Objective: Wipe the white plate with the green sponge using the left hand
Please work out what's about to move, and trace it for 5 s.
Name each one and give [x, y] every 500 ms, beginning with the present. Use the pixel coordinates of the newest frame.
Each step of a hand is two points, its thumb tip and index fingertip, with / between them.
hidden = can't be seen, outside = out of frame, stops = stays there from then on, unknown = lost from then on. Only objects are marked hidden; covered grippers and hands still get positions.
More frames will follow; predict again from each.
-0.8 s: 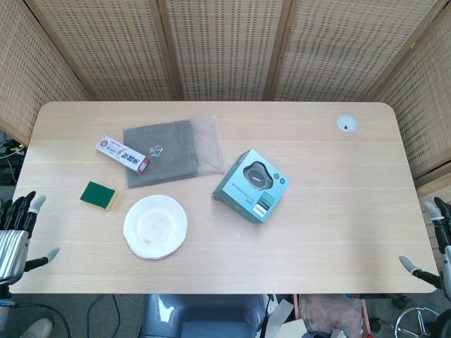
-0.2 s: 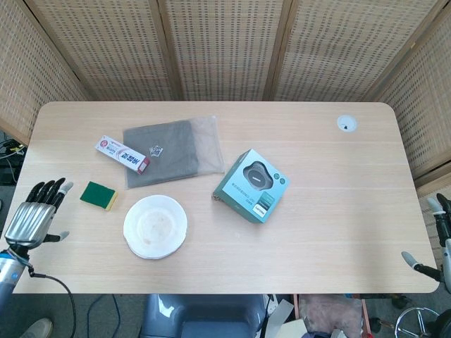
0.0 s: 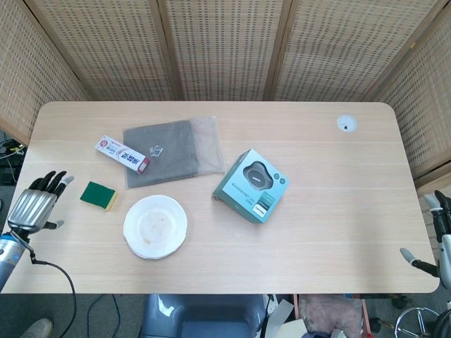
green and yellow sponge: [99, 196] [99, 196] [99, 196] [107, 190] [146, 220] [147, 232] [146, 232] [147, 225] [151, 226] [154, 225] [154, 230]
left robot hand: [63, 223]/[73, 177] [89, 211]/[101, 180] [95, 209]/[109, 184] [103, 203]/[116, 177] [141, 231]/[159, 209] [144, 242]/[165, 223] [143, 243]/[165, 225] [144, 236]/[166, 218] [149, 237]/[171, 220] [152, 237]/[172, 221] [152, 242]/[173, 226]

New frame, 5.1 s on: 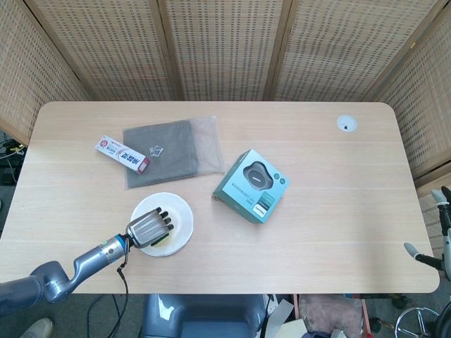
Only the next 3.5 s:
green and yellow sponge: [154, 232] [153, 231] [157, 223] [159, 224] [156, 227] [154, 230] [151, 224] [121, 204]
left robot hand: [152, 243]/[173, 227] [151, 242]/[172, 226] [154, 234]/[176, 219] [157, 235]/[178, 220] [154, 239]/[175, 223] [152, 241]/[173, 227] [149, 235]/[170, 220] [119, 215]/[139, 194]

